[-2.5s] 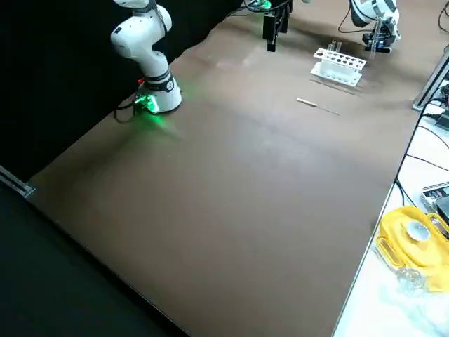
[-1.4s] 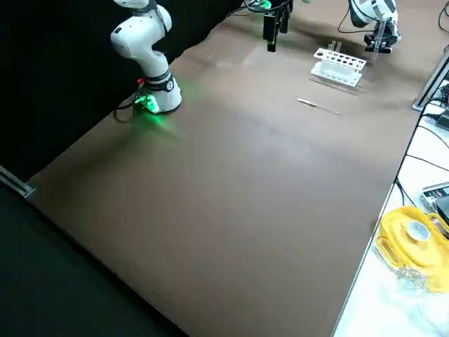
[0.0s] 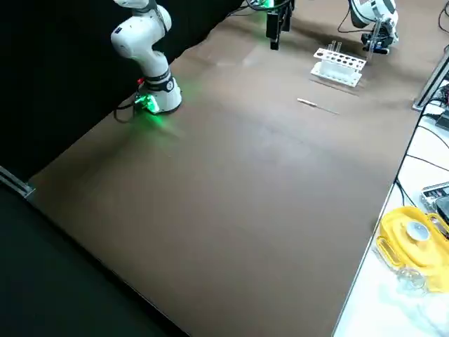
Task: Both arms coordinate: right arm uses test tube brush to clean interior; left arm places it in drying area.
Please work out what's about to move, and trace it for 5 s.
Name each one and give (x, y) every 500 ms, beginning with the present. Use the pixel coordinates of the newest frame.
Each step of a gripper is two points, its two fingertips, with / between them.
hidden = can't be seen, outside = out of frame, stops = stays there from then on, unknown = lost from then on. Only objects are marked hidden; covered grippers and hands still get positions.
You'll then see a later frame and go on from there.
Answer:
clear glass test tube: (374, 41) (372, 42) (371, 43) (369, 43) (368, 43) (367, 42) stops
right gripper: (370, 41)/(378, 43) (368, 43)/(376, 44) (366, 44)/(375, 45) (365, 44)/(373, 46) (364, 44)/(373, 45) (363, 44)/(372, 45) stops

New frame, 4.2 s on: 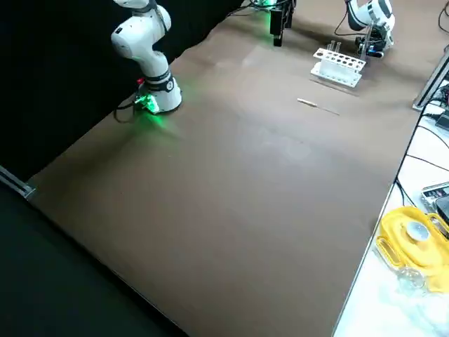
clear glass test tube: (366, 44) (365, 44) (364, 44) (364, 45) (363, 46) (362, 47) (362, 51) (362, 55) (363, 59) stops

